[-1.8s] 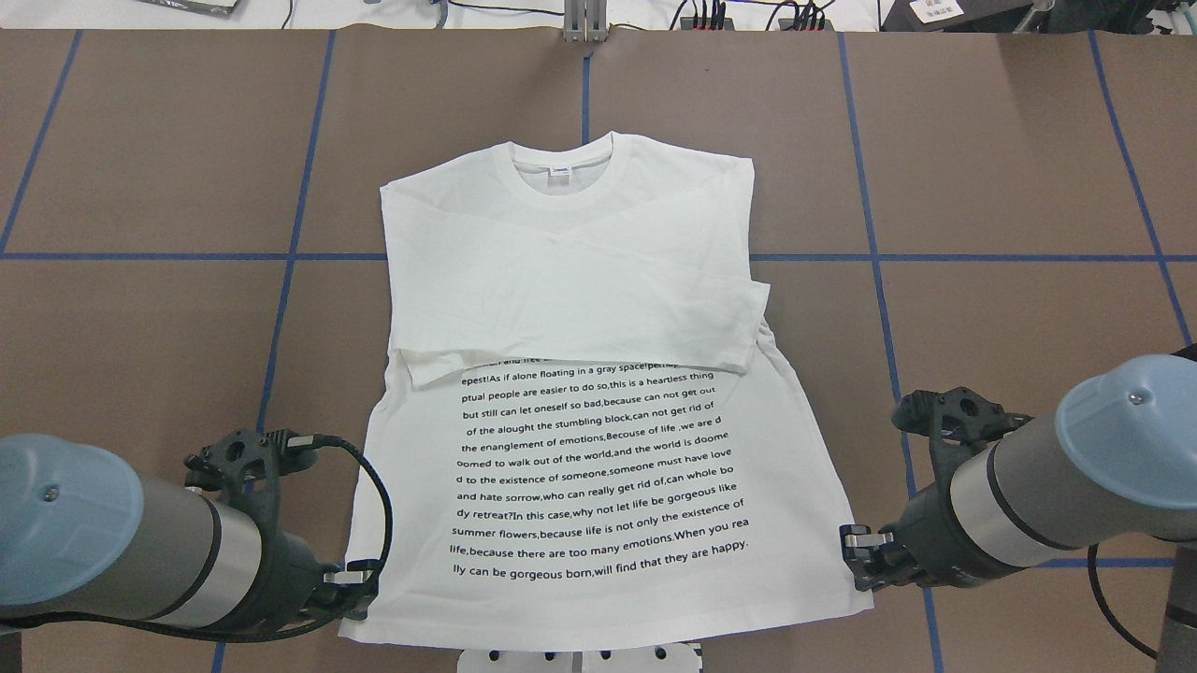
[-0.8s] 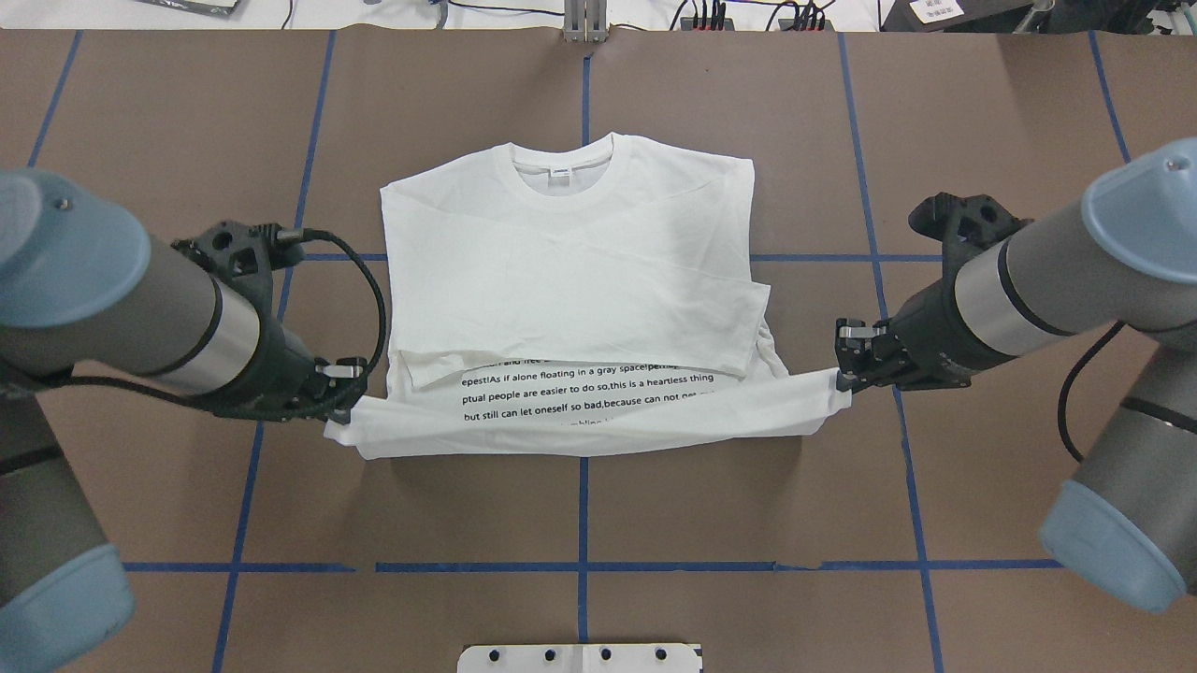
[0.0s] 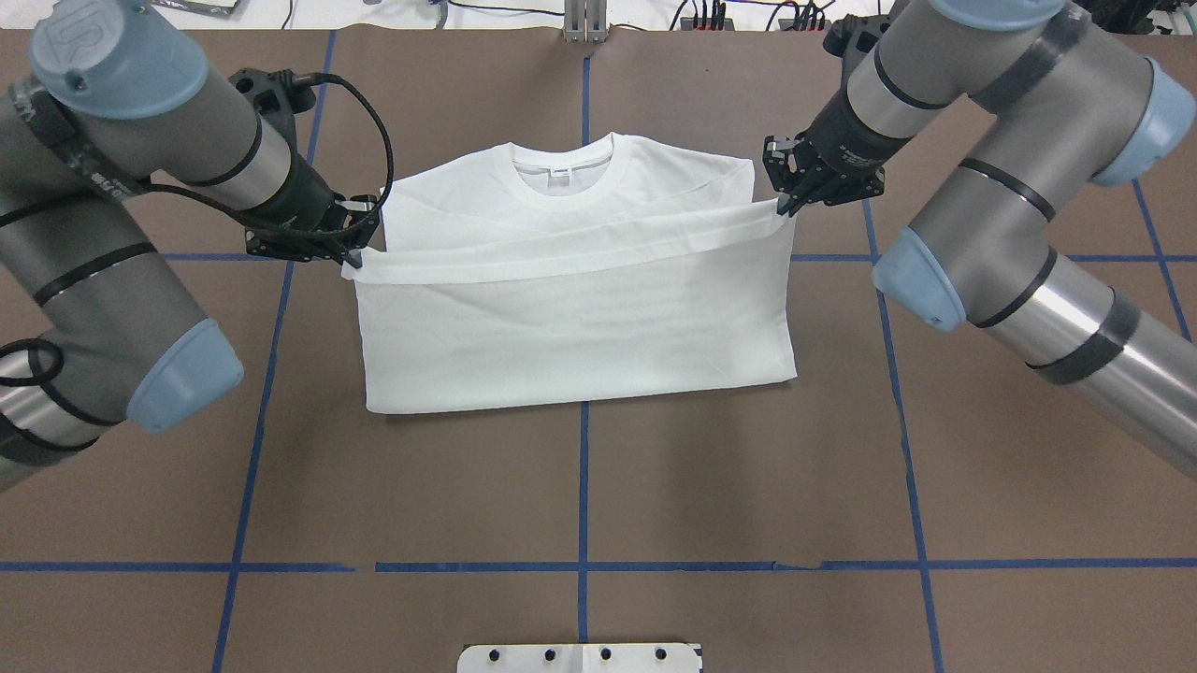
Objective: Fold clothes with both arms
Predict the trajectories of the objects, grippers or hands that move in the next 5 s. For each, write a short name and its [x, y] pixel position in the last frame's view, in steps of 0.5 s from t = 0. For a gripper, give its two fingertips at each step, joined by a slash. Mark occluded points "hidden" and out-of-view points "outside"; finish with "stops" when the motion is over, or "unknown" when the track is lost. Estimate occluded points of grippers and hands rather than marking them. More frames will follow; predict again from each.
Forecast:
white T-shirt: [572, 279] [572, 266] [567, 255] stops
robot's left gripper: [353, 263]/[355, 263] [368, 181]/[370, 181] [372, 157]/[374, 156] [371, 158]/[372, 158] [378, 152]/[380, 152] [371, 153]/[391, 147] [343, 150]/[406, 131] [333, 151]/[397, 130] stops
robot's right gripper: [784, 211]/[786, 212] [761, 152]/[764, 153] [742, 130]/[744, 131] [744, 135]/[746, 136] [734, 137]/[736, 137] [716, 151]/[728, 153] [699, 158]/[758, 165] [708, 269]/[772, 276] [721, 322]/[783, 327] [729, 329]/[775, 331] [747, 329]/[750, 329]

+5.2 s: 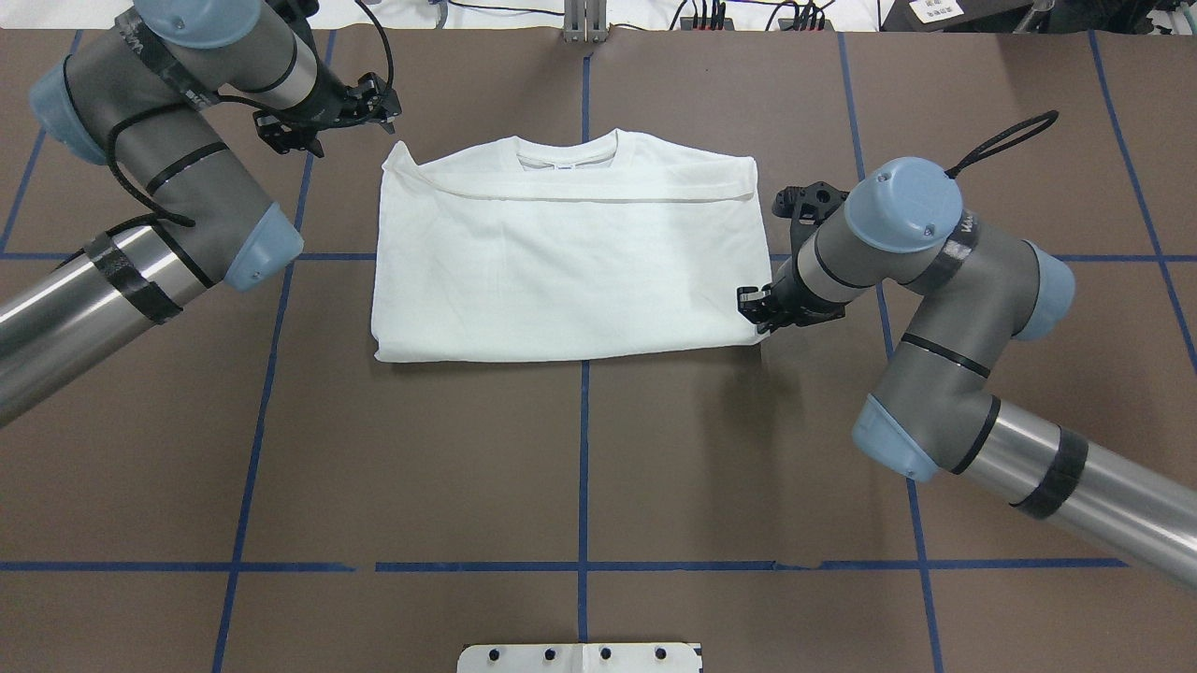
white T-shirt: [570, 250] [657, 304] [730, 392] [750, 452] [752, 458] [752, 458] [752, 458] [752, 458] [738, 452] [696, 423] [638, 359]
robot's left gripper: [324, 149]/[389, 128] [324, 143]/[389, 123] [340, 161]/[406, 142] [346, 184]/[412, 166] [429, 275]/[494, 257] [501, 405]/[566, 380] [523, 459]/[583, 430] [522, 431]/[568, 409] [538, 404]/[541, 403] [498, 294]/[500, 293] [509, 180]/[510, 180]
robot's right gripper: [764, 328]/[766, 328] [857, 390]/[859, 391] [880, 561]/[883, 560] outside [795, 502]/[860, 505] [837, 343]/[909, 353] [839, 329]/[911, 339] [838, 329]/[909, 338] [839, 328]/[910, 338] [837, 320]/[908, 331] [841, 311]/[912, 322]

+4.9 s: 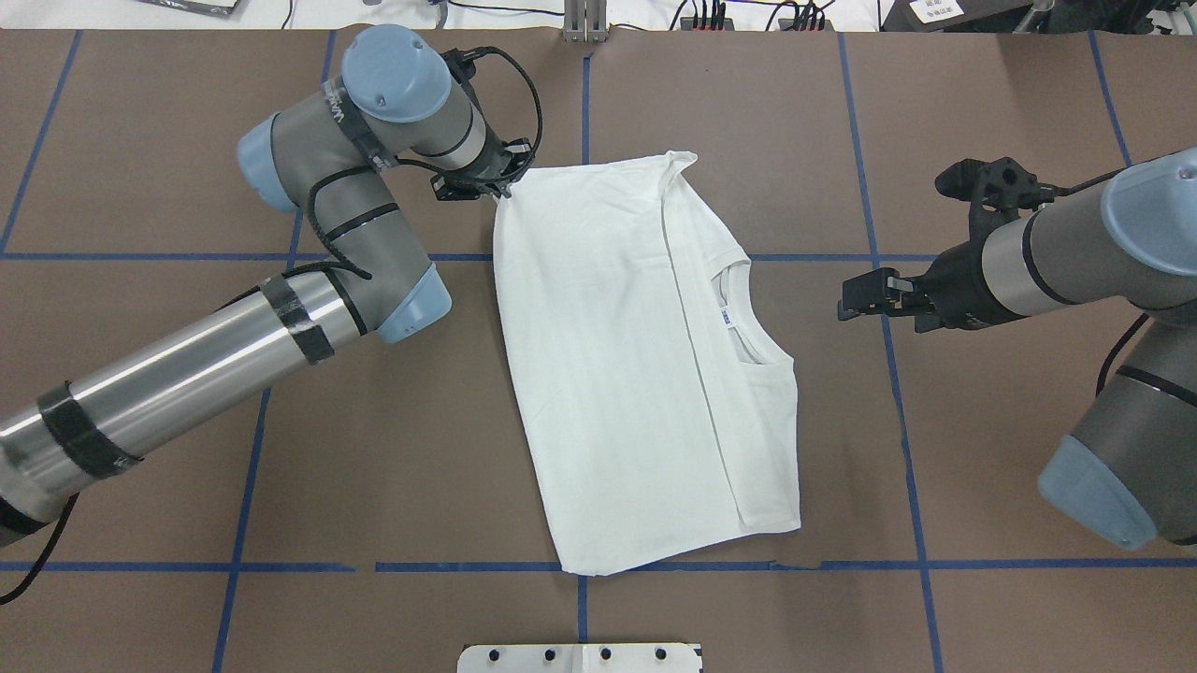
white T-shirt: [640, 365] [625, 320] [621, 314] [621, 314] [621, 314] [621, 314] [621, 314] [627, 311] [637, 308] [643, 308] [652, 308]
robot's left gripper: [504, 191]/[506, 191] [518, 139]/[520, 138] [499, 121]/[527, 110] [451, 136]/[511, 112] [394, 194]/[460, 173] [401, 231]/[468, 212] [406, 238]/[472, 220] [415, 245]/[481, 227] [420, 248]/[486, 231] [433, 254]/[500, 236] [451, 263]/[518, 244]
robot's right gripper: [841, 311]/[911, 322] [839, 306]/[909, 318] [817, 293]/[888, 304] [756, 280]/[832, 281] [680, 313]/[751, 304] [668, 345]/[734, 333] [671, 347]/[736, 333] [683, 343]/[748, 328] [705, 336]/[769, 321] [728, 324]/[793, 306] [772, 309]/[835, 287]

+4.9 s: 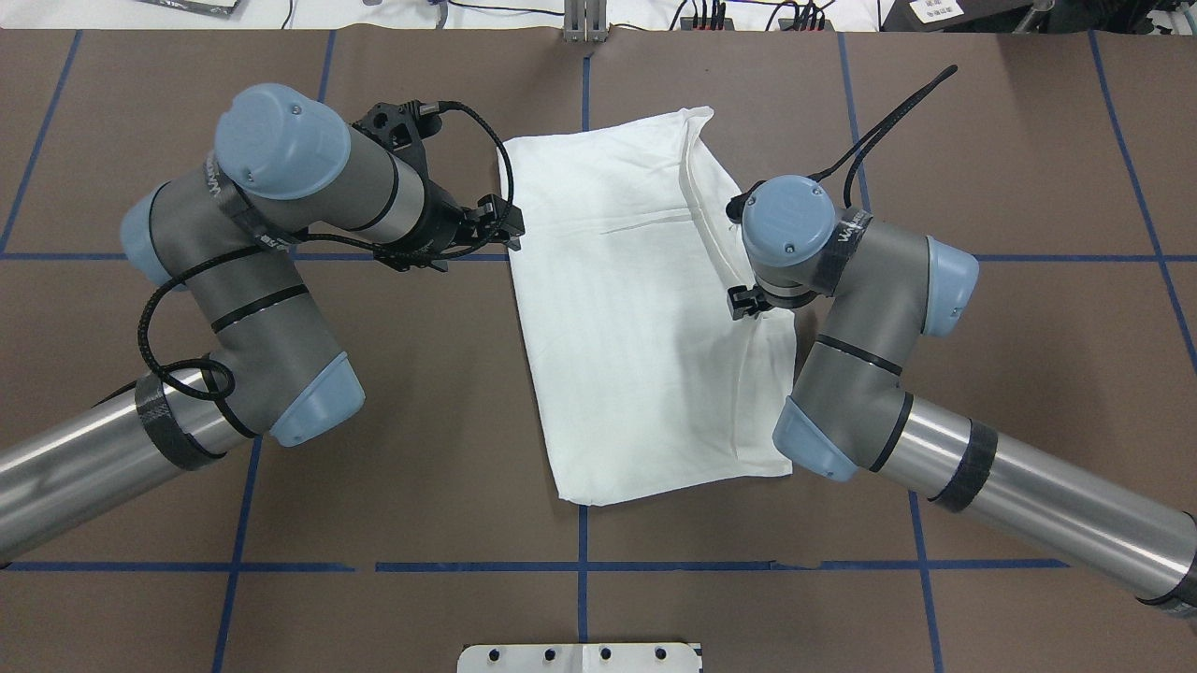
white T-shirt: [647, 308] [682, 305] [686, 305] stops
robot's left gripper: [449, 262]/[516, 243] [456, 264]/[523, 244] [455, 264]/[522, 243] [456, 264]/[523, 244] [457, 264]/[524, 243] [462, 271]/[528, 252] [483, 316]/[550, 292] [545, 461]/[611, 426] [586, 486]/[649, 448] [607, 501]/[663, 467] [622, 511]/[668, 485]
robot's right gripper: [762, 311]/[826, 290] [824, 285]/[887, 258] [813, 277]/[877, 251] [794, 306]/[857, 280] [817, 331]/[881, 304] [875, 361]/[940, 334] [869, 371]/[936, 343] [841, 366]/[912, 341] [815, 360]/[887, 340] stops

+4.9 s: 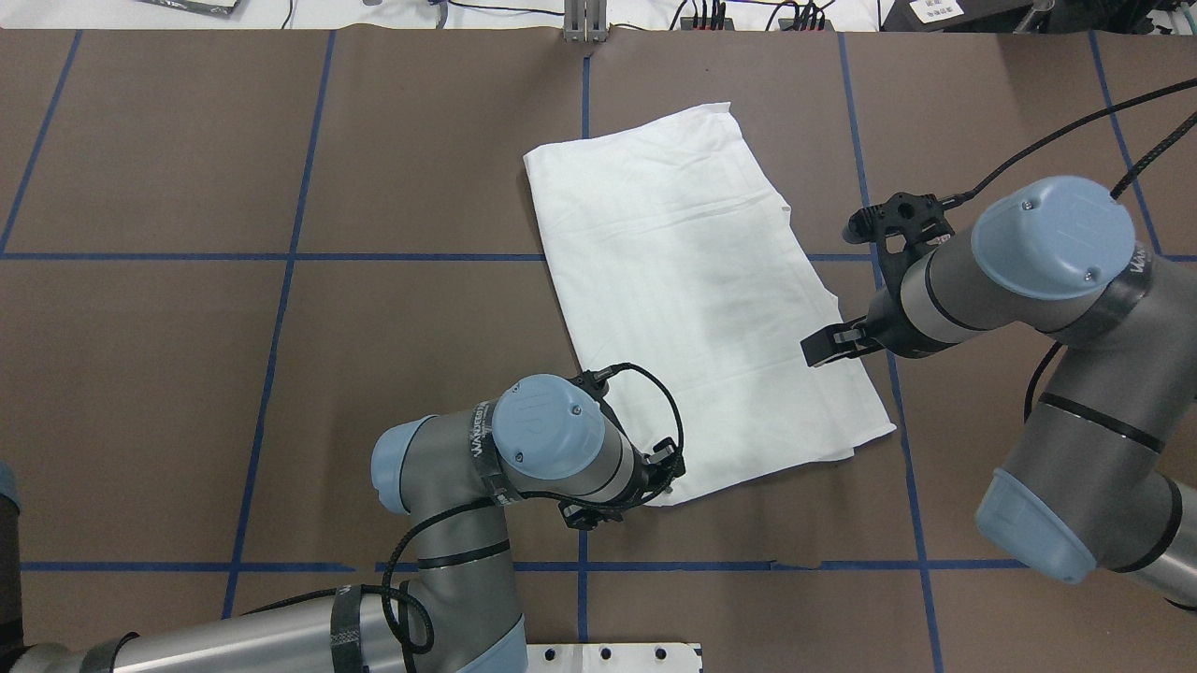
robot's left gripper: [619, 511]/[668, 483] [647, 502]/[662, 493] [646, 491]/[662, 481] [634, 492]/[663, 475] [638, 490]/[659, 478] [631, 480]/[633, 478] [585, 482]/[587, 481] [576, 471]/[578, 469] stops
robot's right gripper: [816, 358]/[888, 340] [818, 358]/[890, 340] [820, 357]/[892, 340] [819, 357]/[891, 339] [819, 356]/[891, 339] [810, 359]/[883, 347] [751, 411]/[826, 414] [707, 446]/[780, 470] [721, 446]/[788, 477] [733, 460]/[800, 492] [742, 471]/[808, 501]

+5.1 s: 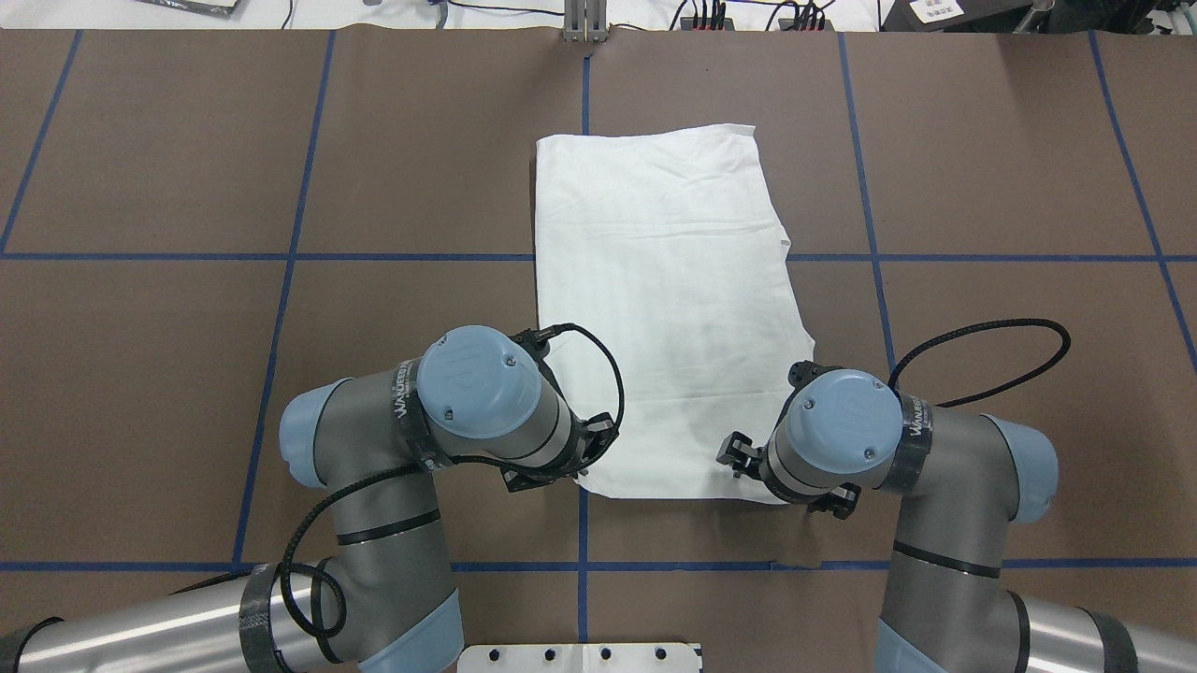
white T-shirt: [671, 316] [671, 316] [675, 318] [677, 320] [663, 357] [648, 398] [636, 424] [635, 396] [639, 362] [636, 344] [633, 336]
robot's left gripper: [579, 468]/[581, 467] [579, 467]/[581, 466] [579, 467]/[581, 466] [578, 468]/[580, 467] [568, 476]/[570, 475] [540, 537]/[542, 536] [520, 589]/[523, 588] [515, 509]/[518, 508] [519, 369]/[522, 368] [526, 297]/[528, 296] [528, 257]/[530, 256]
robot's right gripper: [742, 471]/[808, 501] [743, 474]/[799, 500] [751, 479]/[778, 492] [757, 473]/[763, 476] [742, 470]/[748, 473] [712, 524]/[719, 527] [700, 573]/[708, 576] [699, 513]/[707, 516] [699, 394]/[705, 398] [693, 316]/[699, 321] [689, 272]/[695, 276]

